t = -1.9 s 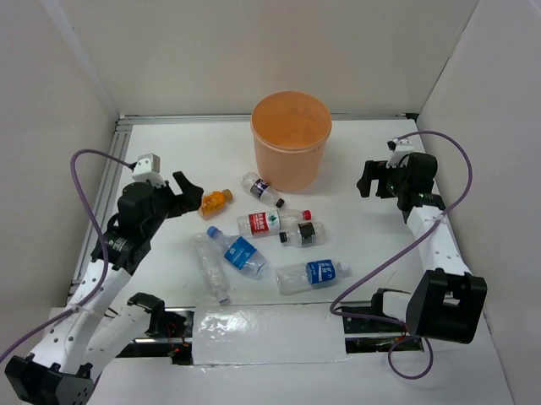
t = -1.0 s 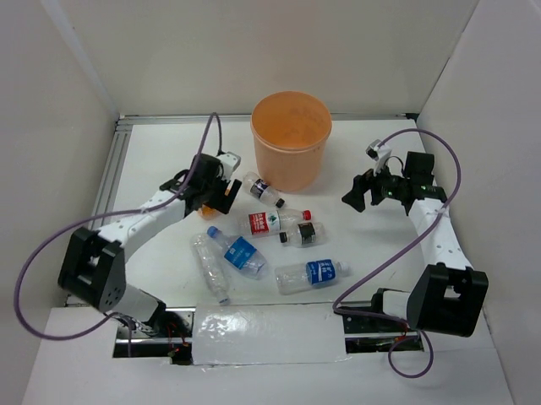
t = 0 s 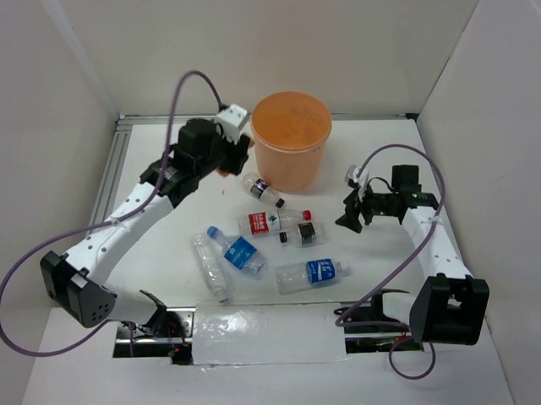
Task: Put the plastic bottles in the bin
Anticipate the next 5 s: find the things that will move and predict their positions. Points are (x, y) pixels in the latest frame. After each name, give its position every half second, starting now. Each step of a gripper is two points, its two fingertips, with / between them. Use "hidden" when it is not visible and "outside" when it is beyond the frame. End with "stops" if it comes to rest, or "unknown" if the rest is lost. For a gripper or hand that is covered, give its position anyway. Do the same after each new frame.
small orange bottle: (234, 159) (287, 91) hidden hidden hidden hidden hidden hidden hidden hidden hidden
blue-label bottle with white cap: (311, 274) (311, 274) (311, 274) (305, 272) (280, 195) (288, 131) hidden hidden hidden hidden hidden
clear unlabelled bottle: (211, 267) (211, 267) (211, 267) (212, 267) (212, 267) (212, 269) (214, 270) (240, 176) (291, 97) hidden hidden
robot's left gripper: (229, 146)/(247, 155) (286, 93)/(303, 98) (266, 108)/(295, 115) (189, 226)/(218, 222) (190, 252)/(216, 241) (187, 266)/(213, 254) (204, 261)/(215, 256) (234, 177)/(250, 175) (282, 87)/(299, 85) (260, 104)/(290, 102) (205, 233)/(231, 224)
robot's right gripper: (335, 221)/(343, 202) (330, 230)/(335, 204) (316, 273)/(304, 245) (298, 289)/(292, 278) (268, 215)/(264, 196) (271, 120)/(279, 94) (284, 122)/(295, 91) (308, 206)/(312, 186) (318, 232)/(322, 206) (311, 250)/(309, 224) (316, 253)/(313, 237)

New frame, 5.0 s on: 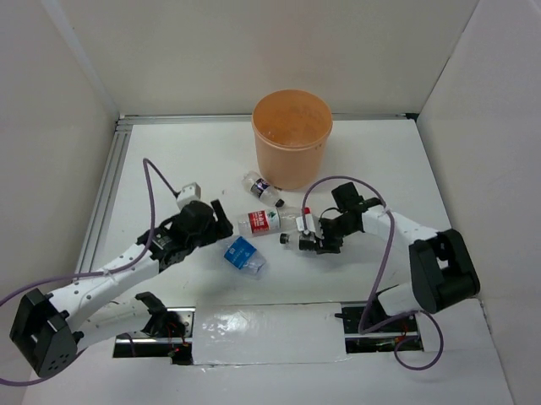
short black-label bottle: (303, 241) (282, 147) hidden (308, 141) (309, 142) (310, 145) (310, 145) (310, 145) (310, 145) hidden hidden
blue-label bottle with blue cap: (238, 251) (236, 254) (228, 257) (238, 203) (286, 94) (296, 133) (297, 138) (297, 138) (297, 138) (297, 138) (297, 132)
red-label bottle with red cap: (272, 219) (272, 219) (271, 219) (271, 219) (271, 219) (271, 219) (271, 224) (273, 200) (282, 130) (290, 123) (294, 130)
robot's left gripper: (205, 233)/(231, 224) (215, 252)/(238, 239) (225, 256)/(239, 249) (243, 202)/(251, 201) (291, 92)/(299, 90) (263, 111)/(292, 108) (191, 211)/(218, 205) (200, 208)/(224, 197) (234, 198)/(253, 183) (248, 191)/(266, 175) (255, 201)/(263, 196)
robot's right gripper: (316, 253)/(313, 237) (299, 157)/(303, 136) (294, 136)/(300, 111) (334, 165)/(337, 154) (326, 239)/(329, 213) (297, 241)/(291, 211) (282, 228)/(278, 213) (288, 211)/(285, 192) (294, 131)/(298, 113) (315, 120)/(330, 91) (339, 174)/(352, 153)

